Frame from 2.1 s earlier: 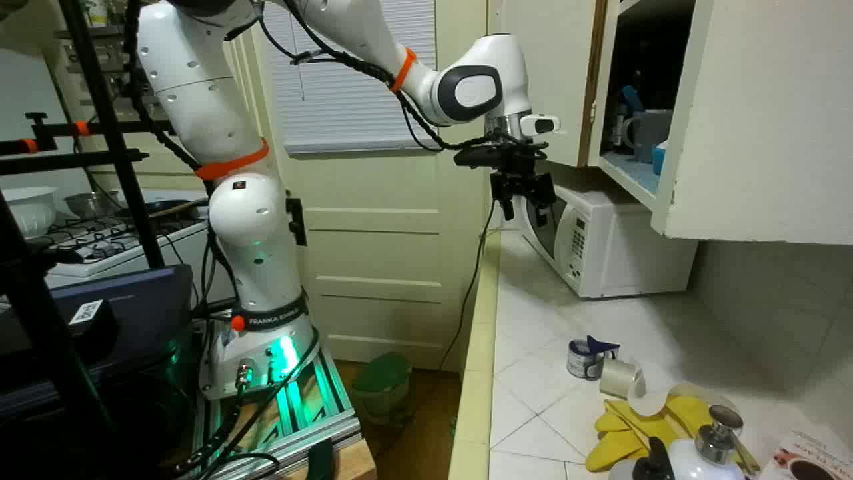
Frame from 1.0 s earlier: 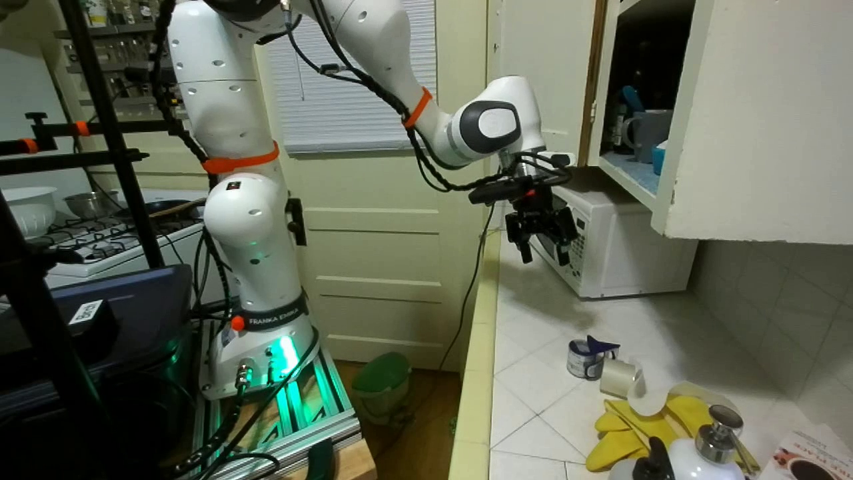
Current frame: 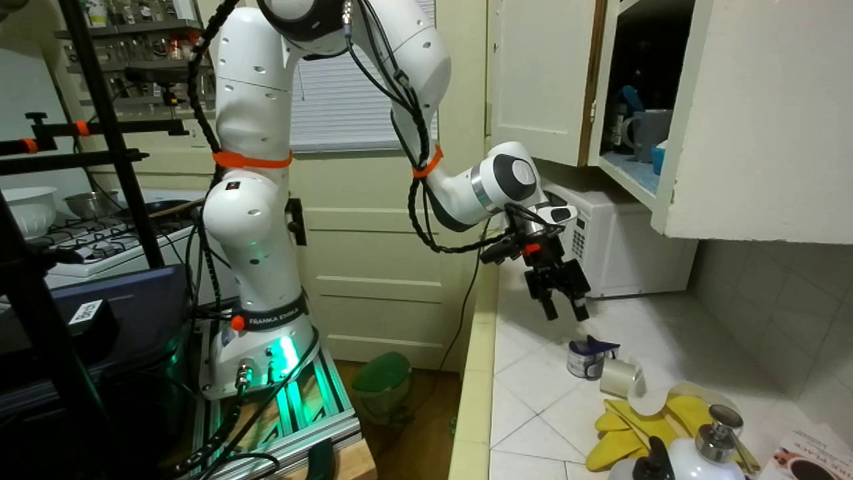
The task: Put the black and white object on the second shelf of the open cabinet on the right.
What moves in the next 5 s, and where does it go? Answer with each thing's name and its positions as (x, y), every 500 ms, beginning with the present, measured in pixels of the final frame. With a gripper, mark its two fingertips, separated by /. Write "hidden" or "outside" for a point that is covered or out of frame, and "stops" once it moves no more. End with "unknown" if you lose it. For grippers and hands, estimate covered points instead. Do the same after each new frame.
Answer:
black and white container: (589, 357) (589, 357) (589, 357) (589, 357) (589, 357) (589, 356) (587, 351) (587, 347) (586, 340) (574, 328) (574, 328)
gripper: (584, 319)/(555, 319) (577, 336)/(551, 334) (577, 357)/(554, 350) (597, 341)/(568, 333) (586, 338)/(558, 328) (582, 340)/(555, 330) (575, 342)/(559, 335) (574, 344)/(568, 341) (575, 322)/(569, 320) (534, 266)/(528, 265) (563, 290)/(549, 288)

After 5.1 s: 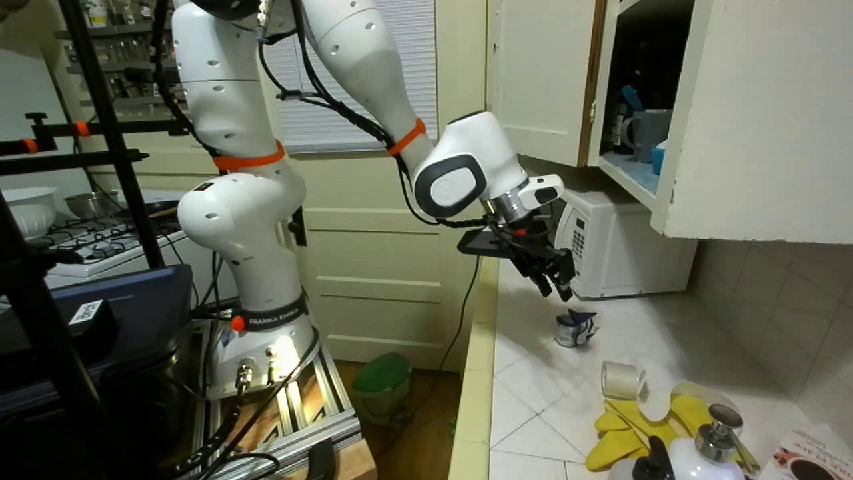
black and white container: (574, 328) (574, 328) (574, 328) (574, 329) (568, 318) (553, 273) (556, 210) (589, 148) (609, 83) (607, 42) (601, 4)
gripper: (567, 297)/(549, 294) (568, 319)/(538, 305) (591, 333)/(561, 316) (589, 336)/(569, 323) (584, 328)/(565, 320) (563, 274)/(543, 271) (573, 203)/(551, 207) (606, 140)/(583, 151) (629, 70)/(604, 89) outside/(598, 24) outside

